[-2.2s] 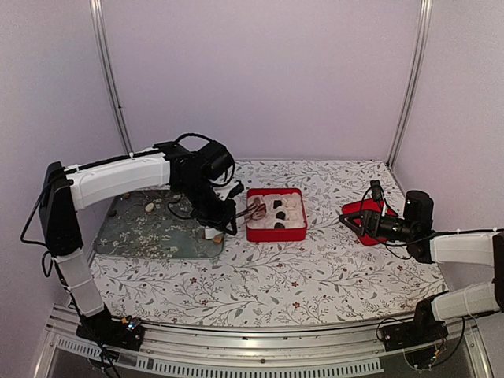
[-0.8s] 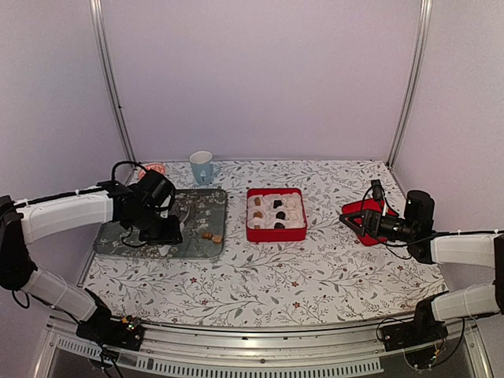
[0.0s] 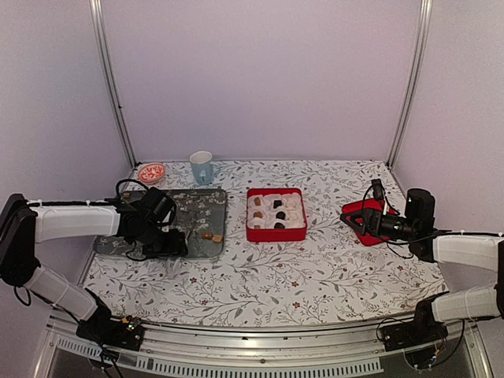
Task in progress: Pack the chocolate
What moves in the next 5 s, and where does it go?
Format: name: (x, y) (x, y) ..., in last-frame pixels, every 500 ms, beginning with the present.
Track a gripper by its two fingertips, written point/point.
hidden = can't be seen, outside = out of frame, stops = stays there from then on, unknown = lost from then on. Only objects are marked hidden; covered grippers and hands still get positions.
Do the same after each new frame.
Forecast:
red square lid: (371, 220) (371, 220) (371, 220) (371, 220) (371, 217) (371, 211) (358, 190) (332, 210) (312, 244) (303, 256) (301, 258)
robot's left gripper: (166, 254)/(187, 252) (163, 231)/(191, 227) (163, 220)/(192, 215) (168, 217)/(196, 211) (168, 217)/(196, 211) (169, 214)/(198, 209) (191, 193)/(218, 197) (226, 203)/(246, 246) (268, 222)/(269, 268) (284, 247)/(277, 274) (282, 265)/(281, 269)
robot's right gripper: (341, 216)/(351, 218) (350, 208)/(366, 216) (382, 217)/(398, 229) (385, 232)/(399, 242) (389, 236)/(396, 241) (398, 225)/(399, 226) (381, 191)/(382, 192) (345, 213)/(345, 214) (331, 245)/(331, 245) (322, 251)/(322, 251) (320, 251)/(322, 251)

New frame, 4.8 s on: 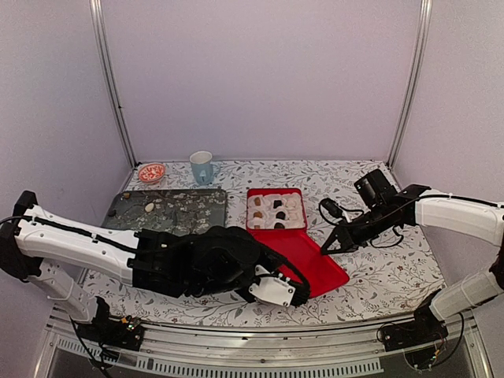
red square lid: (299, 261) (301, 247) (287, 164) (290, 168) (293, 172) (287, 170) (284, 170) (281, 179) (278, 191) (276, 199) (277, 202)
robot's left gripper: (284, 259)/(281, 268) (282, 259)/(281, 262) (265, 171)/(266, 173) (265, 168)/(265, 168) (262, 172)/(262, 172) (254, 168)/(254, 168) (254, 171)/(254, 171) (235, 173)/(243, 166) (222, 181)/(239, 174) (237, 200)/(252, 196) (243, 206)/(253, 204)
robot's right gripper: (321, 252)/(322, 252) (324, 220)/(339, 223) (344, 171)/(357, 177) (337, 176)/(338, 174) (332, 175)/(329, 173) (337, 177)/(331, 173) (322, 178)/(319, 176) (311, 175)/(310, 176) (296, 183)/(296, 185) (300, 192)/(300, 195) (303, 196)/(303, 201)

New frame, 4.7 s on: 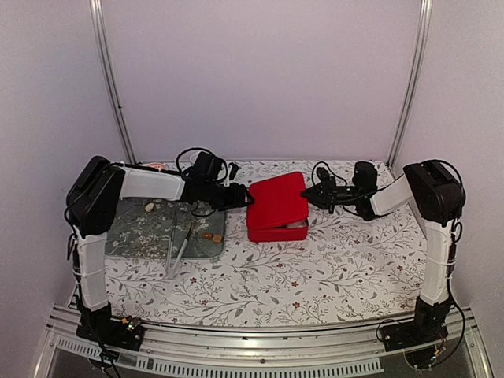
red square lid: (277, 201) (277, 204) (276, 206) (277, 207) (277, 208) (276, 213) (276, 217) (278, 220) (278, 220) (278, 220) (279, 225)
red chocolate box: (277, 215) (277, 215) (277, 215) (278, 215) (278, 216) (276, 221) (276, 225) (277, 227) (277, 227) (277, 227) (279, 232)
robot's left gripper: (240, 204)/(253, 201) (245, 207)/(253, 205) (245, 208)/(253, 207) (246, 208)/(256, 206) (246, 209)/(260, 206) (248, 207)/(263, 205) (252, 204)/(267, 204) (250, 201)/(266, 202) (251, 200)/(265, 201) (257, 198)/(267, 198) (245, 194)/(266, 196)
robot's right gripper: (302, 194)/(302, 197) (306, 192)/(306, 201) (310, 191)/(316, 204) (294, 196)/(303, 204) (299, 198)/(303, 201) (302, 203)/(305, 205) (311, 224)/(319, 234) (312, 195)/(323, 205) (307, 206)/(312, 209) (308, 206)/(310, 208) (313, 218)/(318, 221)

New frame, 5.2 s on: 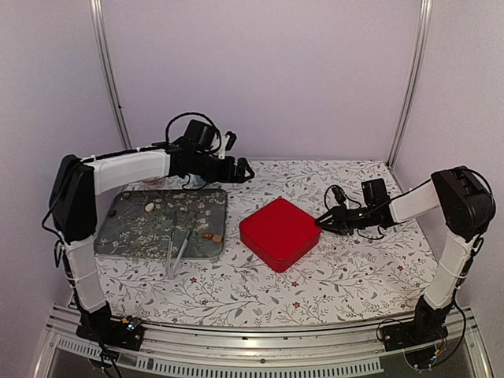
red square lid: (280, 228) (284, 234) (287, 226) (274, 238) stops
red chocolate box: (280, 235) (284, 242) (287, 235) (274, 246) stops
robot's left gripper: (230, 177)/(254, 177) (242, 241)/(262, 240) (256, 223)/(269, 222) (246, 200)/(262, 203) (290, 222)/(295, 226) (292, 249)/(293, 250) (302, 236)/(302, 236) (303, 261)/(304, 261) (271, 237)/(281, 246) (258, 279)/(266, 285) (259, 270)/(266, 274)
robot's right gripper: (316, 225)/(320, 229) (319, 236)/(322, 240) (319, 245)/(321, 248) (308, 256)/(310, 259) (308, 256)/(310, 259) (309, 257)/(310, 260) (309, 257)/(310, 260) (309, 259)/(310, 262) (314, 244)/(320, 254) (296, 183)/(306, 190) (288, 217)/(295, 222)

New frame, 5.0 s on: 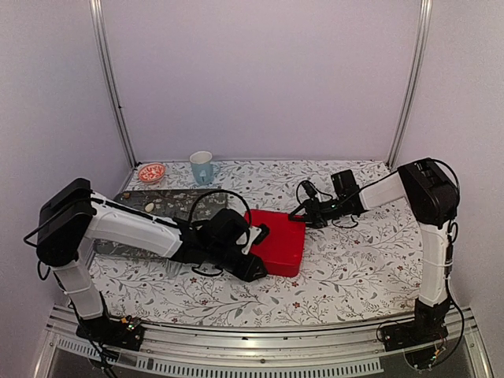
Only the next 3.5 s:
red square lid: (272, 236) (281, 232) (284, 232) (284, 232) (284, 232) (281, 230) stops
red chocolate box: (272, 244) (281, 240) (283, 240) (283, 240) (283, 240) (281, 237) stops
robot's left gripper: (258, 269)/(265, 272) (242, 237)/(251, 240) (244, 211)/(252, 214) (258, 229)/(264, 233) (246, 222)/(261, 230) (246, 231)/(260, 236) (242, 231)/(259, 236) (199, 178)/(225, 179)
robot's right gripper: (289, 219)/(296, 224) (310, 245)/(316, 251) (314, 237)/(320, 240) (300, 247)/(305, 248) (304, 241)/(315, 243) (306, 245)/(319, 251) (298, 227)/(311, 235) (338, 179)/(355, 185)

